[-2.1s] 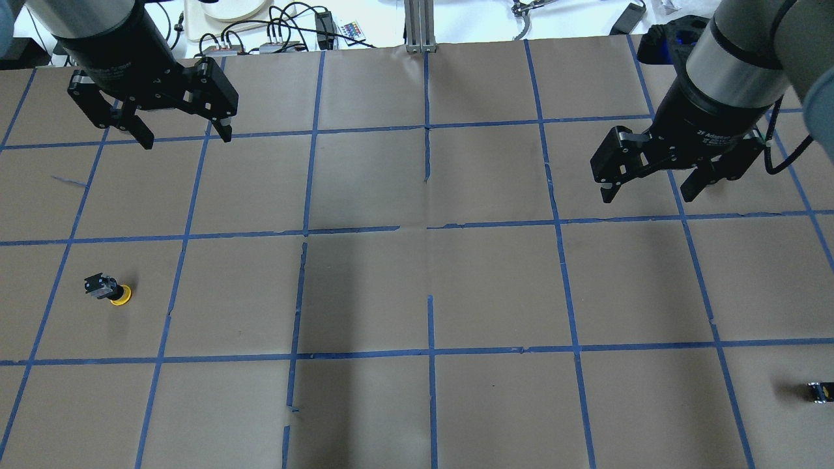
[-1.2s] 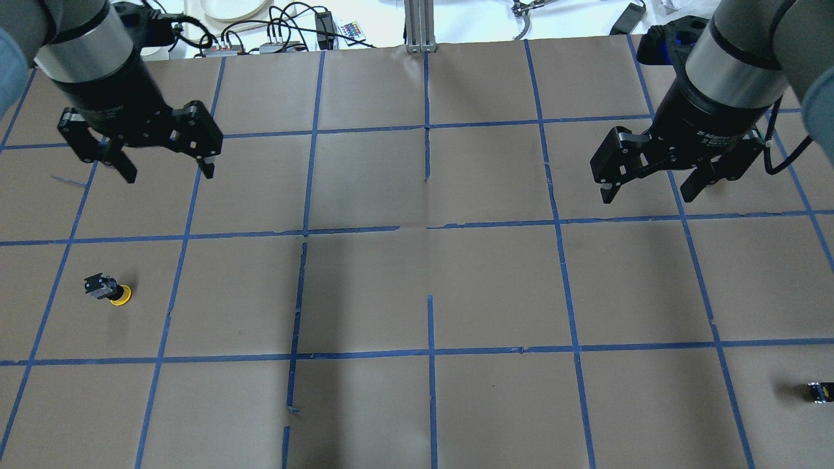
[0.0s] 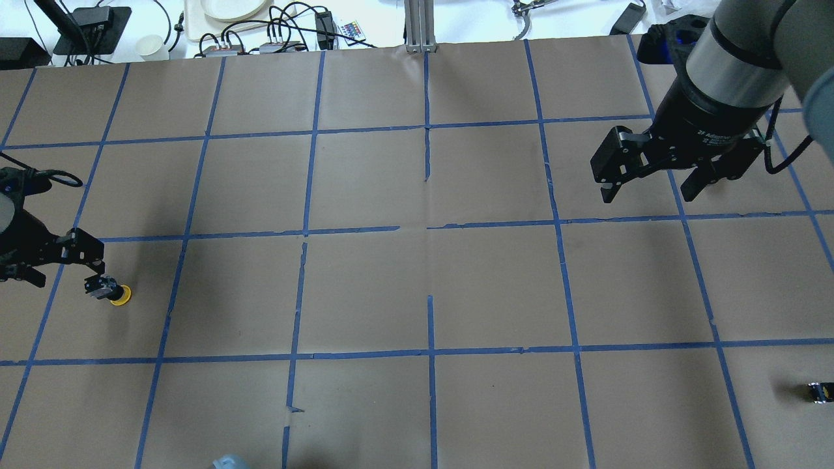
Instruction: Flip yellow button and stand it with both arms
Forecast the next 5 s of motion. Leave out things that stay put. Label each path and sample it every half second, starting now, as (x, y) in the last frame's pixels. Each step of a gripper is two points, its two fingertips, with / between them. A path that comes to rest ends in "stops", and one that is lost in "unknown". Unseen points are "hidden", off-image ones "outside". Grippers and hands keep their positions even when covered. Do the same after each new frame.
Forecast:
yellow push button: (108, 289) (108, 289) (108, 289) (108, 289) (114, 282) (157, 230) (199, 178) (263, 123) (361, 64) (426, 17) (440, 8)
robot's left gripper: (44, 279)/(100, 267) (57, 298)/(107, 287) (69, 290)/(116, 280) (77, 291)/(121, 280) (92, 289)/(114, 284) (87, 255)/(108, 250) (155, 197)/(171, 190) (259, 113)/(270, 101) (368, 59)/(378, 39) (415, 17)/outside (429, 16)/outside
robot's right gripper: (608, 197)/(682, 196) (608, 198)/(682, 196) (608, 195)/(681, 195) (608, 194)/(681, 194) (609, 194)/(683, 195) (610, 194)/(684, 195) (598, 193)/(672, 211) (556, 150)/(605, 208) (532, 83)/(554, 149) (525, 28)/(532, 92) outside/(520, 59)

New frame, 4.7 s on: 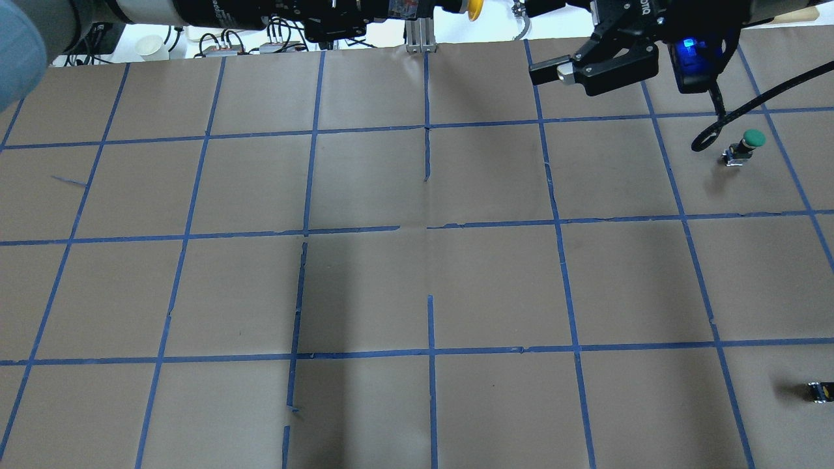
yellow push button: (437, 5) (442, 10) (444, 13) (444, 16) (444, 14) (444, 11) (443, 12) (441, 14) (439, 17) (452, 20) (482, 23)
robot's left gripper: (423, 8)/outside (431, 18)/outside (433, 23)/outside (434, 26)/outside (435, 26)/outside (436, 18)/outside (436, 18)/outside (436, 17)/outside (436, 22)/outside (426, 36)/outside (415, 43)/outside
robot's right gripper: (523, 12)/(527, 75) outside/(515, 53) outside/(486, 48) outside/(480, 48) outside/(477, 57) (462, 1)/(462, 68) outside/(459, 61) outside/(452, 47) outside/(446, 28) outside/(447, 21) outside/(491, 6)

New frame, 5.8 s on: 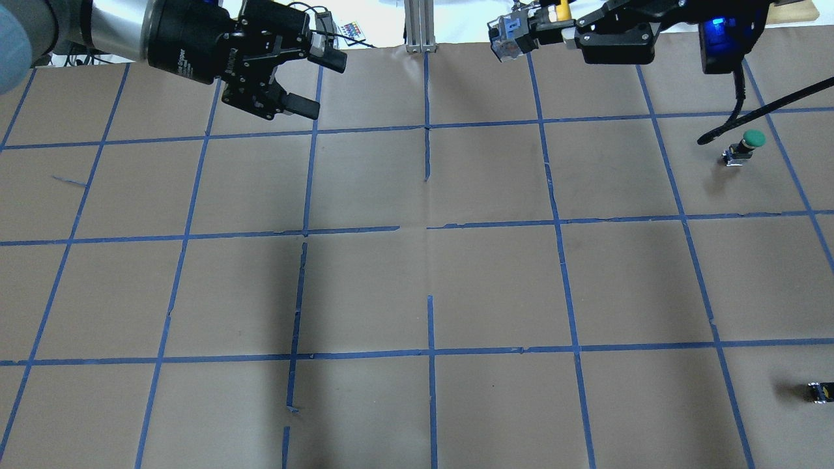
yellow push button: (529, 29) (608, 114) (683, 159) (742, 183) (775, 209) (779, 226) (770, 237) (778, 246) stops
robot's left gripper: (322, 110)/(347, 66) (237, 114)/(282, 94) (211, 111)/(270, 108) (203, 156)/(269, 159) (193, 167)/(260, 164) (188, 166)/(252, 167) stops
robot's right gripper: (537, 12)/(536, 41) (601, 100)/(614, 127) (673, 153)/(697, 166) (734, 182)/(757, 181) (784, 218)/(798, 205) (780, 236)/(786, 219) (776, 247)/(780, 230) (787, 257)/(788, 240) (785, 261)/(786, 244) (784, 265)/(785, 244) (799, 263)/(805, 223)

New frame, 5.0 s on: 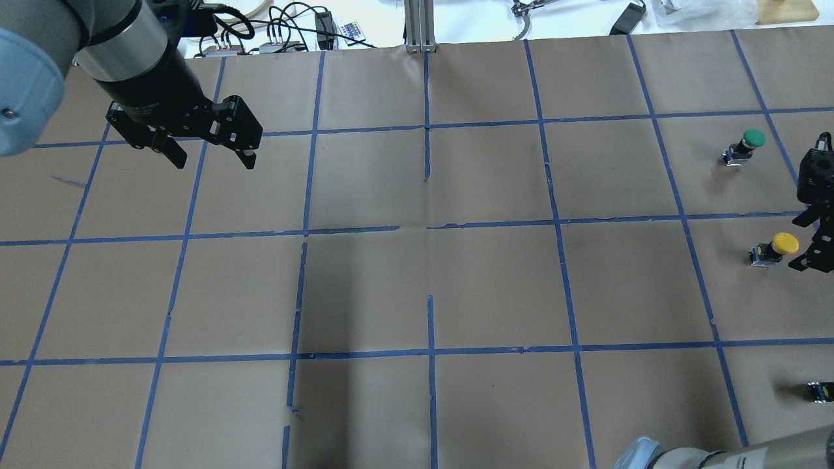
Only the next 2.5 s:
robot's left gripper: (186, 163)/(250, 163) (184, 160)/(248, 160) (183, 159)/(247, 159) (179, 151)/(245, 151) (175, 146)/(242, 148) (174, 146)/(242, 148)
robot's right gripper: (797, 264)/(802, 225) (801, 238)/(830, 204) (709, 208)/(763, 186) (617, 197)/(685, 190) (595, 196)/(670, 198) (598, 191)/(674, 192)

